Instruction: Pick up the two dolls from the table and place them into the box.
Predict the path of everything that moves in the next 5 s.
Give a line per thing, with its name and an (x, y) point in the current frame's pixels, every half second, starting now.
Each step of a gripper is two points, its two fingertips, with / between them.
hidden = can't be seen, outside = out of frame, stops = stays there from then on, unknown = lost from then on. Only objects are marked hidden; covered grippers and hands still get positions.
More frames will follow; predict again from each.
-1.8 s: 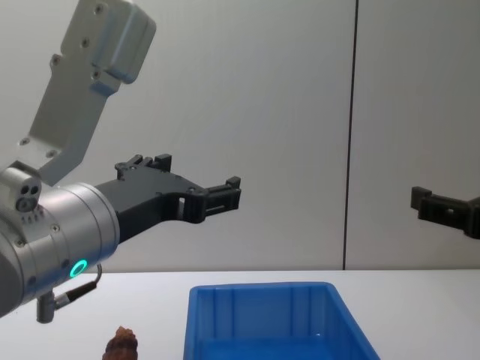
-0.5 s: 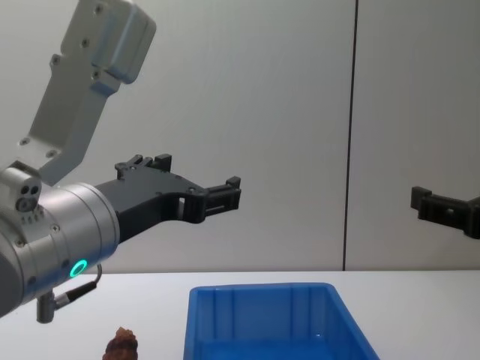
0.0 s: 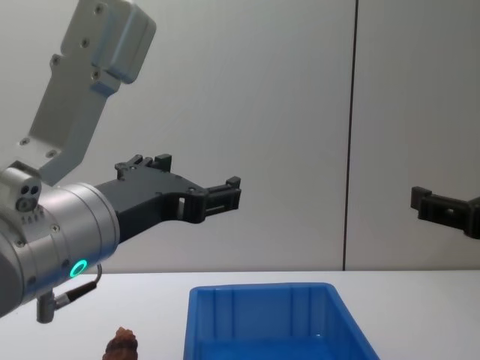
robot's left gripper: (168, 163)/(232, 186) (168, 163)/(232, 186) (167, 172)/(230, 193) (144, 211)/(206, 231) (116, 272)/(178, 293) (74, 336)/(140, 358) outside outside outside outside outside

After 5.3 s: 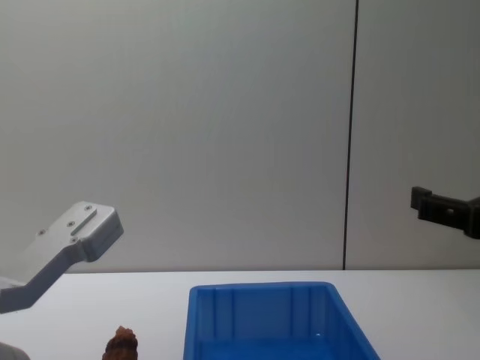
brown toy lion: (119, 354) (115, 355) (122, 353) (121, 316) (153, 269) (185, 223) (236, 233) hidden hidden hidden hidden
robot's left gripper: outside outside outside (100, 356)/outside (120, 284)/(138, 291) (163, 251)/(179, 258) (215, 263)/(228, 271) (260, 295)/(280, 311) (264, 292)/(298, 323) (234, 251)/(273, 281) (183, 222)/(228, 248)

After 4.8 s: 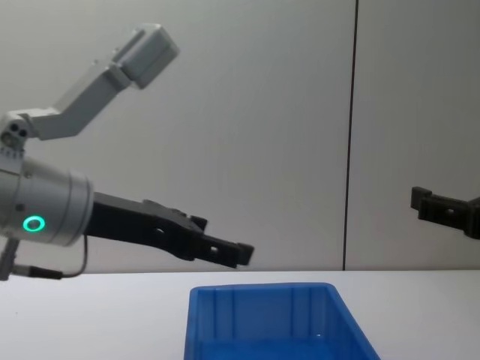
robot's left gripper: (204, 229)/(247, 256) (147, 217)/(198, 240) (81, 220)/(141, 237) (38, 227)/(104, 240) (24, 230)/(91, 242) (19, 230)/(88, 243) stops
robot's right gripper: (415, 204)/outside (415, 204)/outside (456, 203)/outside outside outside outside outside outside outside outside outside

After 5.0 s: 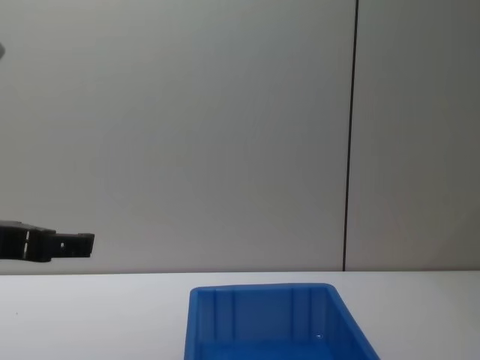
pink toy pig: hidden (477, 343) (453, 284) (401, 213) (319, 173) (272, 194) (271, 235) (274, 268) (280, 305) (286, 343) (288, 358)
robot's right gripper: outside outside (458, 312)/outside (380, 219)/(409, 210) (293, 177)/(321, 170) (247, 206)/(274, 200) (252, 249)/(279, 241) (245, 263)/(283, 250) (238, 268)/(292, 250) (303, 230)/(358, 216) (384, 247)/(443, 234)

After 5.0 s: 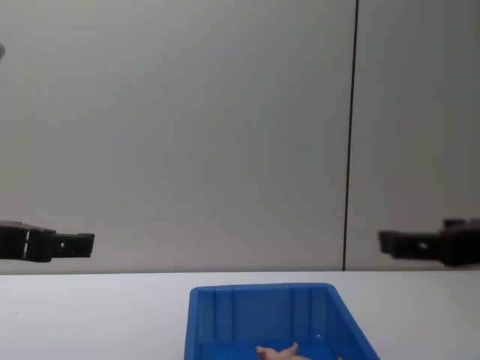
small blue toy: hidden hidden hidden hidden hidden hidden hidden hidden hidden (452, 351) (420, 257)
robot's right gripper: (384, 247)/(443, 234) (453, 315)/outside outside outside outside outside outside outside outside outside/(453, 358) (404, 266)/(421, 259)

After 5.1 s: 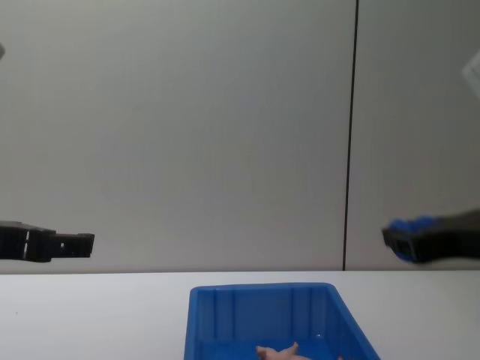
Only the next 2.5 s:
small blue toy: (413, 238) (382, 278) (351, 318) (331, 355) hidden hidden
robot's right gripper: (388, 242)/(404, 236) (338, 222)/(349, 218) (315, 279)/(324, 275) (293, 317)/(321, 305) (282, 296)/(330, 279) (306, 223)/(354, 219)

